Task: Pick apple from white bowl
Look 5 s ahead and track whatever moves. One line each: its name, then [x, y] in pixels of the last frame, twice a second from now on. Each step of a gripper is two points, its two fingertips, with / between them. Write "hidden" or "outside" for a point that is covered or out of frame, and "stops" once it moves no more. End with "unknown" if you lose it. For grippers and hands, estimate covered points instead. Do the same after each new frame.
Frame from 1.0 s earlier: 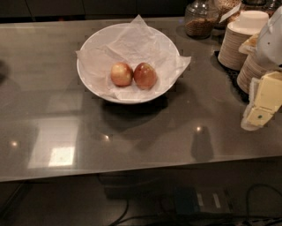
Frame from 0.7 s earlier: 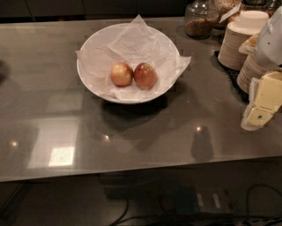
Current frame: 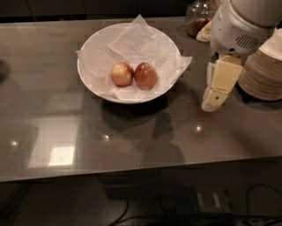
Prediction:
robot gripper: [208, 108]/[198, 38] [181, 96]/[167, 26] [167, 91]/[150, 20] [161, 90]/[145, 20] [148, 86]/[134, 21] [135, 83]/[123, 25] [130, 84]/[121, 36] [129, 85]/[122, 41] [126, 85]/[121, 46] [123, 84]/[118, 52] [120, 84]/[117, 59]

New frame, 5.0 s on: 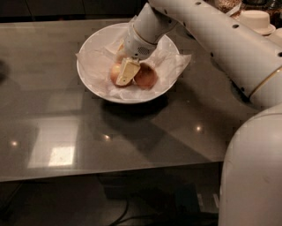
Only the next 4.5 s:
yellow-red apple: [122, 74] [122, 74] [122, 74] [121, 74] [120, 74] [120, 74] [122, 72] [123, 69] [126, 64] [128, 61]
dark red apple: [145, 76] [145, 76] [145, 76] [145, 76] [145, 76] [145, 77] [146, 77] [146, 78] [146, 81] [142, 85]
robot gripper: [120, 84]/[117, 59] [123, 87]/[118, 59] [126, 90]/[119, 58] [126, 91]/[119, 59] [124, 89]/[119, 62] [122, 88]/[119, 63] [123, 85]/[120, 60] [124, 83]/[122, 57] [126, 79]/[123, 52] [130, 77]/[125, 48]

